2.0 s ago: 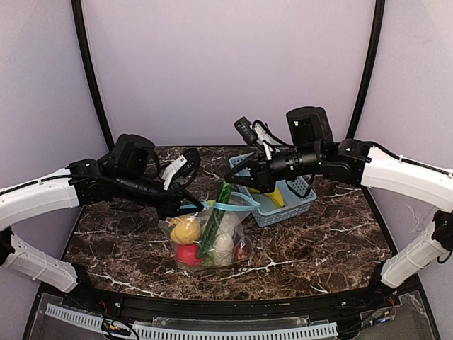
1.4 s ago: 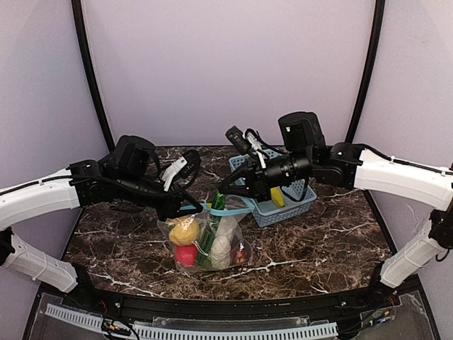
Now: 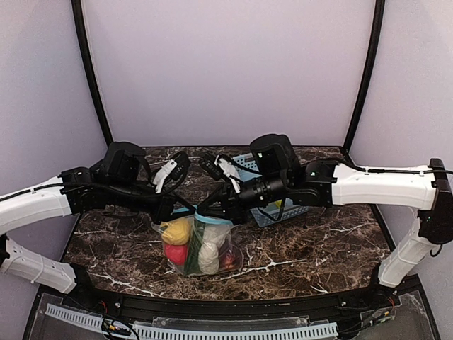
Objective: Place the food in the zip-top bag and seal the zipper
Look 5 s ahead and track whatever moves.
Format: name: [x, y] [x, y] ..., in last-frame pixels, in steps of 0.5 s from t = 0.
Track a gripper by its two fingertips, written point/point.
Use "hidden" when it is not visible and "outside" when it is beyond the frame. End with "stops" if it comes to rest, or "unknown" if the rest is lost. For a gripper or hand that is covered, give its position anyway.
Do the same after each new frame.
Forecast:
clear zip-top bag with blue zipper: [199, 242] [194, 240] [196, 239] [200, 239] [195, 237] [190, 237] [188, 240] stops
round red fruit: [176, 253] [171, 251] [173, 252] [174, 254] [171, 254] [168, 255] stops
left gripper: [196, 210]/[195, 212] [194, 208]/[193, 211] [194, 209]/[193, 212] [194, 209]/[194, 212] [193, 209]/[192, 212] [191, 211]/[190, 214] [189, 213]/[188, 215] stops
right gripper: [197, 209]/[199, 212] [199, 212]/[201, 215] [217, 206]/[218, 210] [235, 201]/[237, 205] [234, 204]/[236, 208] [224, 200]/[227, 204] [215, 208]/[221, 213] [215, 202]/[221, 207] [216, 190]/[222, 195] [211, 198]/[215, 202] [208, 202]/[211, 205]

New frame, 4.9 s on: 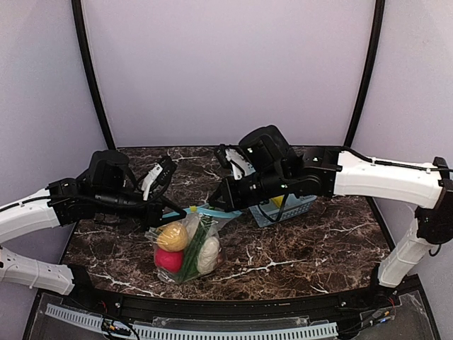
clear zip-top bag with blue zipper: [190, 241] [188, 242] [186, 244] [182, 244] [182, 246] [186, 249] [187, 250] [188, 252] [188, 253] [189, 252] [190, 249]
green cucumber: [195, 245] [192, 247] [188, 249] [186, 250] [186, 255] [191, 257] [192, 257] stops
white oval vegetable: [208, 255] [206, 255] [202, 256] [200, 257] [201, 260] [206, 262] stops
right gripper: [208, 201]/[211, 205] [208, 204]/[211, 208] [201, 205]/[204, 209] [203, 207]/[207, 211] [207, 211]/[213, 214] [202, 208]/[210, 210] [198, 212]/[204, 214] [194, 216]/[197, 218] [192, 218]/[193, 221] [191, 217]/[193, 220] [195, 215]/[196, 218]

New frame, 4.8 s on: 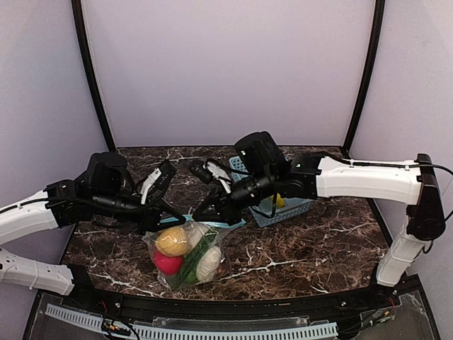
clear zip-top bag with blue zipper: [190, 251] [190, 246] [190, 242] [194, 246] [198, 249] [198, 250] [198, 250] [192, 247] [189, 248] stops
round red fruit: [168, 261] [168, 257] [169, 253] [170, 254] [173, 253] [173, 254] [173, 255] [169, 257] [166, 260] stops
left gripper: [186, 220]/[185, 222] [185, 215]/[185, 218] [185, 212]/[184, 215] [189, 212]/[190, 217] [198, 210]/[200, 220] [204, 215]/[206, 225] [206, 221]/[206, 225] [199, 217]/[199, 220] stops
right gripper: [193, 216]/[194, 219] [197, 213]/[199, 216] [202, 212]/[203, 215] [205, 217]/[207, 220] [207, 223]/[209, 226] [207, 223]/[210, 226] [209, 222]/[211, 225] [223, 212]/[226, 216] [228, 216]/[231, 221] [220, 226]/[222, 230] [214, 226]/[217, 230]

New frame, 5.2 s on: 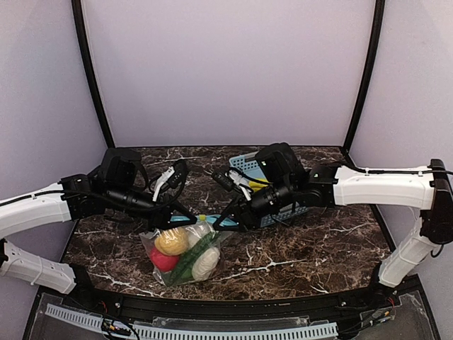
round yellow potato: [171, 241] [171, 241] [171, 242] [171, 242] [170, 242] [170, 243] [170, 242] [171, 239] [166, 239] [165, 237] [163, 235]
left gripper: [197, 219]/[196, 222] [197, 219]/[196, 222] [196, 220]/[196, 222] [197, 220]/[196, 223] [197, 220]/[196, 223] [196, 221]/[195, 224] [196, 219]/[196, 222] [196, 215]/[195, 218] [190, 215]/[189, 218] [188, 214]/[187, 217] [186, 211]/[185, 214]
right gripper: [213, 225]/[215, 229] [215, 219]/[217, 223] [216, 215]/[218, 219] [205, 213]/[209, 216] [200, 217]/[202, 220] [200, 219]/[201, 222] [202, 217]/[203, 220] [210, 214]/[211, 217] [223, 216]/[224, 219] [232, 216]/[233, 219] [234, 215]/[236, 218]

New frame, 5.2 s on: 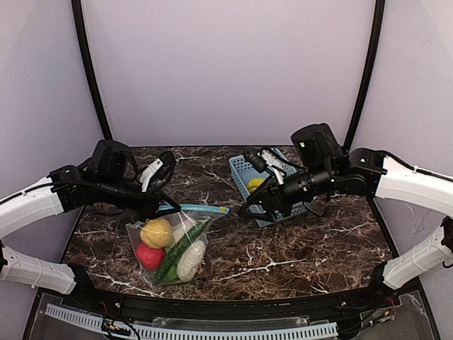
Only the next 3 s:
clear zip-top bag with blue zipper: [173, 243] [176, 237] [172, 235] [171, 234] [160, 232] stops
green cucumber: [180, 250] [183, 234] [174, 234] [169, 232] [145, 230] stops
round yellow potato: [156, 233] [159, 222] [151, 219] [148, 220] [138, 227] stops
round red fruit: [150, 255] [155, 249] [151, 246] [149, 246] [142, 248] [143, 246] [143, 244]
white oval vegetable: [191, 261] [195, 245] [186, 239] [182, 237] [157, 223] [158, 219] [160, 216]
left gripper: [180, 207]/[180, 210] [179, 196]/[178, 199] [178, 186]/[177, 189] [150, 174]/[149, 178] [122, 165]/[120, 171] [112, 168]/[110, 173] [102, 170]/[100, 176]
right gripper: [238, 212]/[241, 215] [244, 199]/[249, 203] [250, 197]/[255, 200] [257, 194]/[262, 198] [301, 177]/[304, 182] [314, 177]/[318, 186] [327, 177]/[331, 191]

